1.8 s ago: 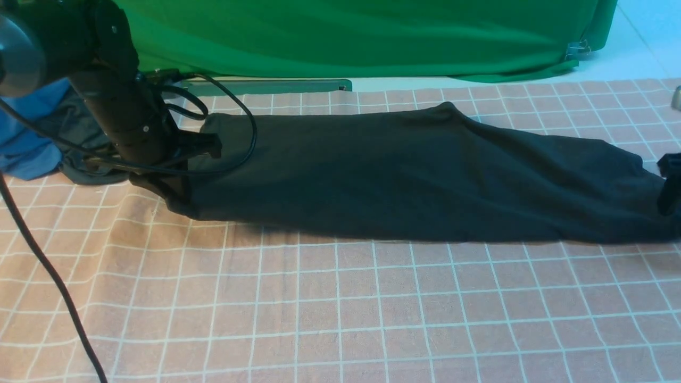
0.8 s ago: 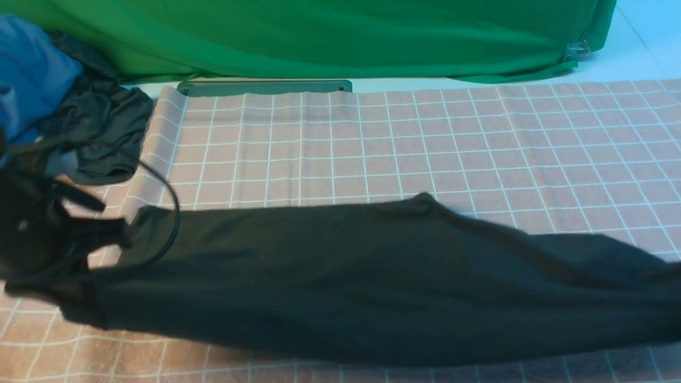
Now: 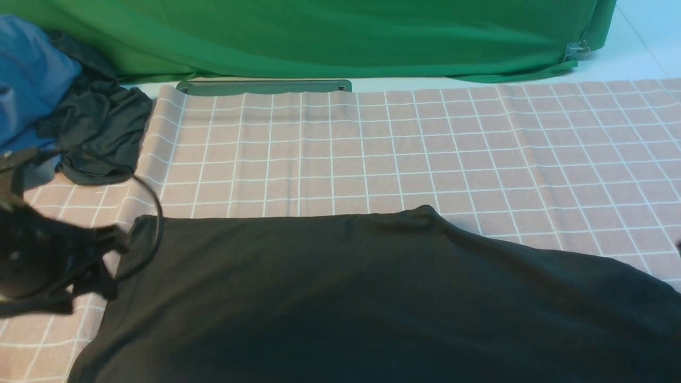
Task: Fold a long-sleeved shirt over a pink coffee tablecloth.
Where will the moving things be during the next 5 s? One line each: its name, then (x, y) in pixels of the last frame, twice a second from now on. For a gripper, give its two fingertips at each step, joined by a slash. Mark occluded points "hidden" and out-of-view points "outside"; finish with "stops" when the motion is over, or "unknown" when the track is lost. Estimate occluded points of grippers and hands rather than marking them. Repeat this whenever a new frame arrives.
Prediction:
dark long-sleeved shirt: (364, 306) (364, 306) (364, 306) (364, 306) (364, 306) (364, 306) (364, 302) (337, 286) (298, 293) (258, 302) (250, 304)
robot's left gripper: (73, 301)/(110, 289) (177, 341)/(178, 341) (155, 345)/(156, 344) (152, 333)/(153, 332) (99, 271)/(100, 271) (52, 293)/(53, 293) (52, 296)/(53, 296) (62, 284)/(63, 284) (67, 278)/(68, 278) (8, 286)/(10, 285) (4, 298)/(6, 297)
robot's right gripper: outside (541, 280)/(544, 279) (574, 266)/(577, 266) (634, 261)/(638, 261) (680, 301)/outside (654, 333)/outside (677, 302)/outside (521, 160)/(530, 161) (274, 189)/(284, 189) (152, 238)/(163, 237) (136, 233)/(177, 222)

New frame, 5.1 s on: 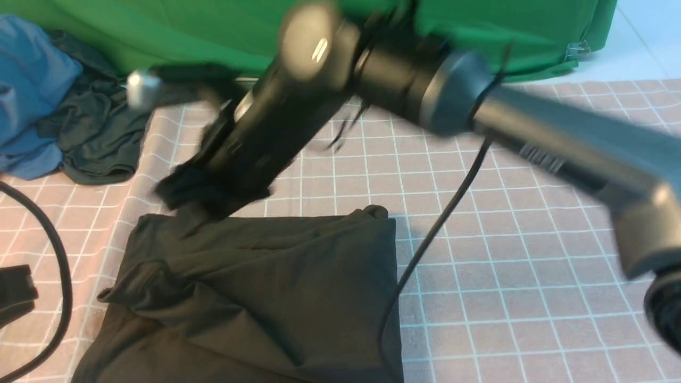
robot's left gripper: (11, 300)/(13, 299) (167, 281)/(168, 281) (238, 261)/(239, 261) (159, 349)/(160, 349) (140, 262)/(141, 261) (160, 375)/(161, 374) (163, 299)/(165, 299) (212, 227)/(214, 226) (209, 243)/(246, 248) (220, 256)/(228, 258) (221, 246)/(222, 246)
robot's right gripper: (177, 214)/(207, 203) (384, 125)/(387, 123) (450, 212)/(453, 210) (443, 201)/(446, 199) (437, 188)/(440, 186) (435, 184)/(438, 182) (434, 183)/(437, 181) (428, 204)/(431, 202) stops

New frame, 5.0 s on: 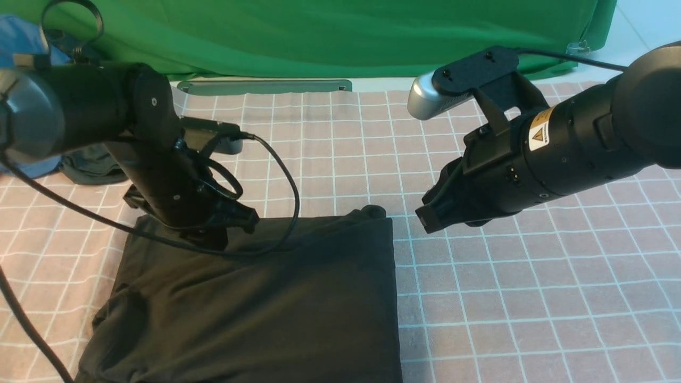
robot's left gripper: (221, 246)/(222, 246) (210, 250)/(240, 259) (218, 267)/(223, 269) (215, 242)/(217, 243) (192, 228)/(194, 228) (220, 234)/(234, 236) (205, 258)/(228, 264) (204, 241)/(206, 241) (198, 234)/(200, 234) (153, 228)/(172, 230) (149, 292)/(150, 292)
robot's right gripper: (426, 200)/(430, 198) (426, 200)/(430, 198) (426, 200)/(430, 198) (426, 201)/(430, 198) (425, 201)/(431, 198) (425, 201)/(431, 198) (426, 201)/(431, 198) (425, 201)/(431, 198) (425, 201)/(432, 198) (425, 203)/(432, 199) (460, 159)/(463, 157)

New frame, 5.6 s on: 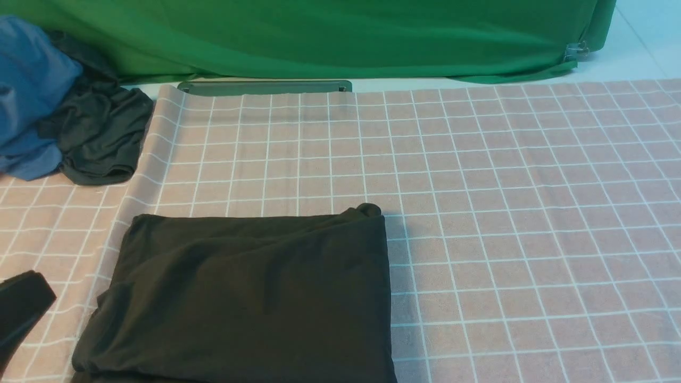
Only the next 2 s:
robot's left gripper: (28, 292)/(29, 292) (13, 237)/(14, 236) (13, 237)/(14, 236) outside (35, 330)/(36, 330)

